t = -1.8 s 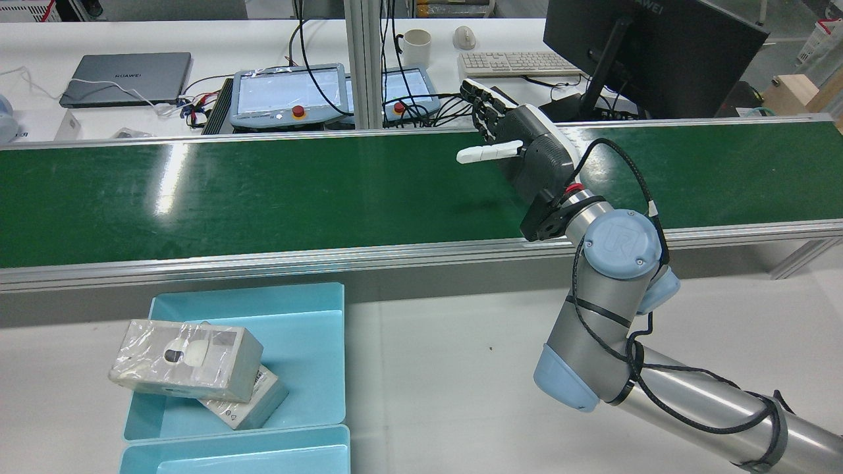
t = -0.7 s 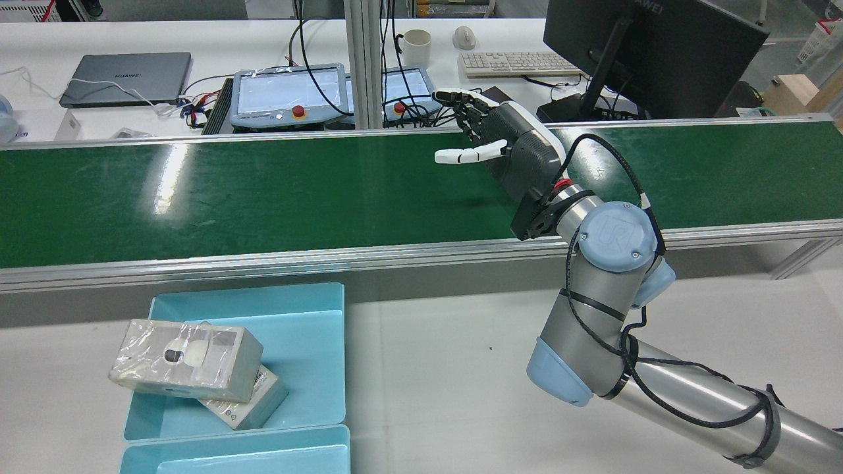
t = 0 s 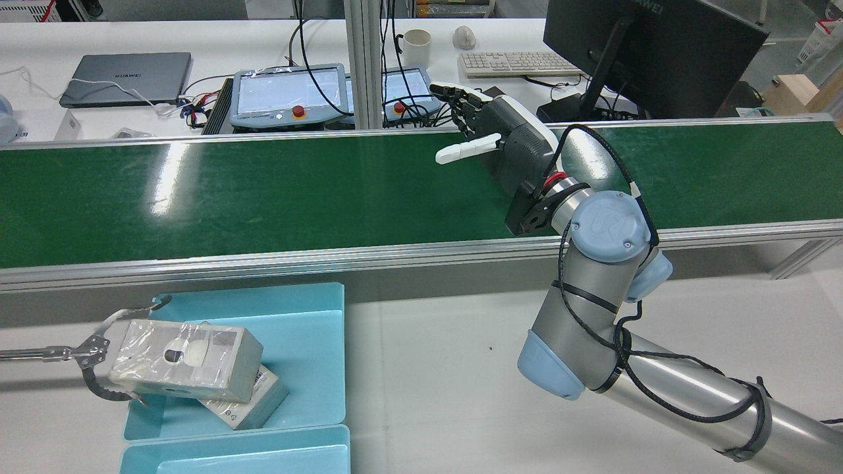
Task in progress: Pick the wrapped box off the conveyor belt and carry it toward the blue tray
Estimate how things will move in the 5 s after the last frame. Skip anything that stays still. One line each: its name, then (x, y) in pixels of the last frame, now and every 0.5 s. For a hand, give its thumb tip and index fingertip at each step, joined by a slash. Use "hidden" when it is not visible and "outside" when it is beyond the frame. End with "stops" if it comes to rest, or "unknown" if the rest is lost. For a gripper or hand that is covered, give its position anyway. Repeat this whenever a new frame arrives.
plastic-wrapped white box: (186, 359) (120, 289) (54, 219) (12, 165) (44, 162) (84, 160) (124, 158) (159, 157) (187, 155) (221, 154) (254, 153)
wrapped box with printed label: (227, 377) (227, 377) (227, 377) (227, 377) (230, 375) (240, 364) (246, 396) (251, 472) (287, 468) (289, 471) (291, 473)
metal reacher claw tool: (87, 353) (86, 367) (85, 382) (91, 383) (119, 365) (139, 362) (149, 396) (160, 467) (195, 463) hidden hidden
five-fingered robot hand: (437, 158)/(429, 88) (426, 160)/(418, 92) (415, 163)/(406, 95) (408, 163)/(397, 97) (407, 161)/(391, 99) (398, 166)/(389, 100) stops

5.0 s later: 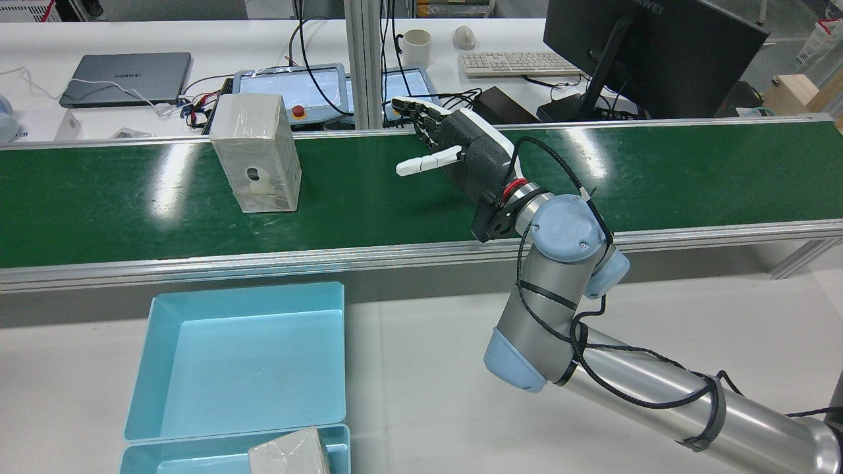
plastic-wrapped white box: (256, 153) (296, 151) (335, 150) (368, 148) (399, 147) (402, 143) (388, 135) (352, 113) (254, 166) (210, 209) (172, 246)
wrapped box with printed label: (291, 473) (308, 471) (300, 471) (288, 471) stops
five-fingered robot hand: (398, 170)/(393, 103) (397, 171)/(393, 104) (396, 174)/(393, 106) (398, 177)/(394, 110) (399, 178)/(397, 114) (394, 163)/(400, 110) (385, 130)/(400, 96) (350, 98)/(361, 75) (246, 137)/(257, 112) (209, 217)/(207, 152) (176, 286)/(163, 184)

